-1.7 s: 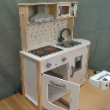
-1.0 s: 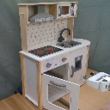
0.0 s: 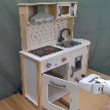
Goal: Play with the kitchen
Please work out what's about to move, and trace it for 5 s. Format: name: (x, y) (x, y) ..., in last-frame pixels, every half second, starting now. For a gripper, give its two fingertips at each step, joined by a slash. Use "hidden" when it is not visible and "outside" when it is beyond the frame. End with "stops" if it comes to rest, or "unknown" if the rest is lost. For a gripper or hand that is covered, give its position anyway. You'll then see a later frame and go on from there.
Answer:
gripper: (76, 78)/(82, 75) (73, 80)/(78, 77) (70, 83)/(75, 81) (69, 87)/(73, 86) (67, 90)/(71, 90) (66, 92)/(69, 94) (64, 95)/(67, 98) (62, 97)/(65, 102) (62, 96)/(65, 103) (63, 95)/(65, 103) (65, 95)/(67, 103)

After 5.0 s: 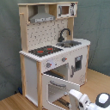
white oven door with window: (60, 96) (61, 96) (61, 95) (61, 93) (62, 91) (61, 89) (60, 87) (59, 86) (57, 85) (56, 85) (55, 85)
gripper: (65, 95)/(67, 103) (69, 93)/(70, 102) (73, 90)/(73, 98) (77, 86)/(77, 95) (78, 80)/(79, 88) (75, 78)/(76, 86) (71, 76)/(73, 84) (68, 74)/(71, 81) (66, 71)/(69, 78) (65, 71)/(68, 78) (67, 73)/(70, 80)

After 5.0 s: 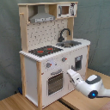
gripper: (67, 73)/(70, 80) (69, 71)/(72, 78) (71, 67)/(73, 74) (68, 66)/(71, 72) (62, 65)/(66, 71) (57, 65)/(60, 71) (55, 66)/(58, 72) (54, 65)/(56, 72) (49, 63)/(51, 70) (47, 63)/(49, 70) (48, 66)/(48, 66)

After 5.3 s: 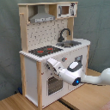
gripper: (48, 65)/(48, 65) (48, 65)/(48, 65) (48, 65)/(48, 65) (48, 66)/(48, 66) (48, 66)/(48, 66) (48, 66)/(48, 66) (48, 66)/(48, 66) (46, 66)/(50, 65) (45, 66)/(52, 64) (49, 68)/(56, 66) (54, 72)/(61, 69)

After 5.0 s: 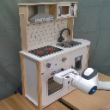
gripper: (54, 72)/(61, 69) (59, 73)/(66, 70) (63, 73)/(70, 71) (67, 73)/(73, 72) (71, 71)/(77, 72) (74, 68)/(80, 70) (76, 65)/(81, 68) (76, 62)/(80, 66) (74, 62)/(78, 67) (72, 61)/(76, 66) (69, 60)/(73, 65)

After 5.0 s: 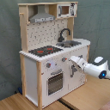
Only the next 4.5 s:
gripper: (69, 60)/(73, 65) (68, 58)/(71, 64) (67, 57)/(70, 63) (64, 57)/(67, 62) (62, 57)/(66, 62) (64, 60)/(64, 60) stops

